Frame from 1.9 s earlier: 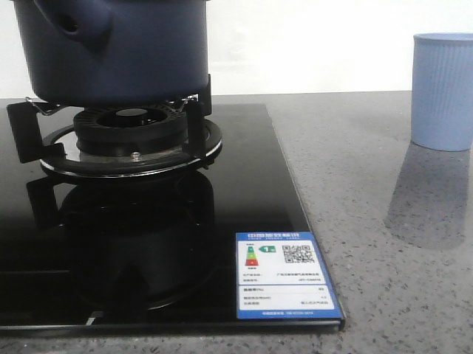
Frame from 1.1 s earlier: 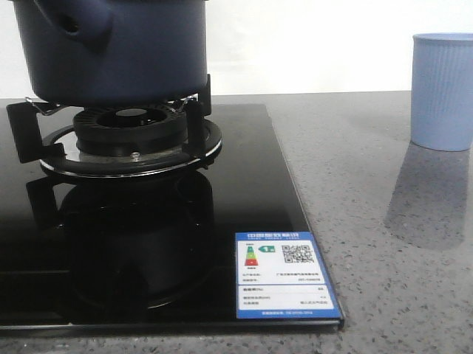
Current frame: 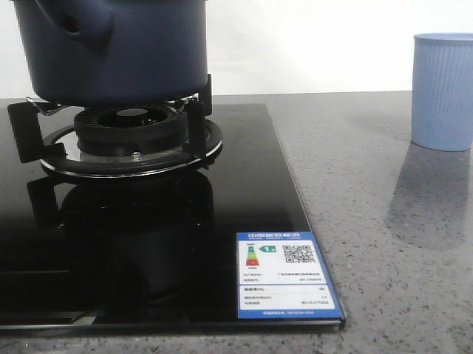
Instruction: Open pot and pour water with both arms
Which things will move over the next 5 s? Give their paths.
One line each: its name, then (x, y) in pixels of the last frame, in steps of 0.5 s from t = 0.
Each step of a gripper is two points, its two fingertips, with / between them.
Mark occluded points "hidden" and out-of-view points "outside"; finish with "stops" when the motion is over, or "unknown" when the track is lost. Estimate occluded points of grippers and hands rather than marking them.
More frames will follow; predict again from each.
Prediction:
right gripper: outside (447, 97)/(472, 90) (423, 101)/(467, 92) (397, 107)/(449, 95) (399, 110)/(441, 98) outside outside outside outside outside outside

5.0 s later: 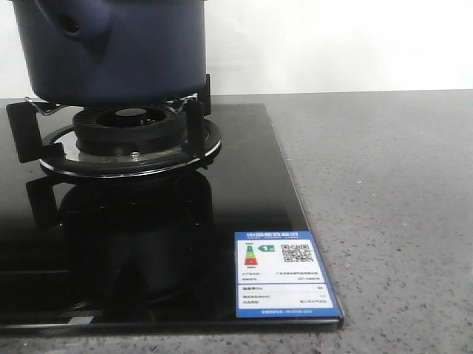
light blue ribbed cup: hidden hidden hidden hidden hidden hidden hidden (470, 50) (457, 88) (455, 91) (453, 96)
right gripper: outside outside outside outside outside outside outside (451, 72)/(471, 66) (426, 108)/(464, 99) (425, 110)/(463, 101) (418, 107)/(465, 99)

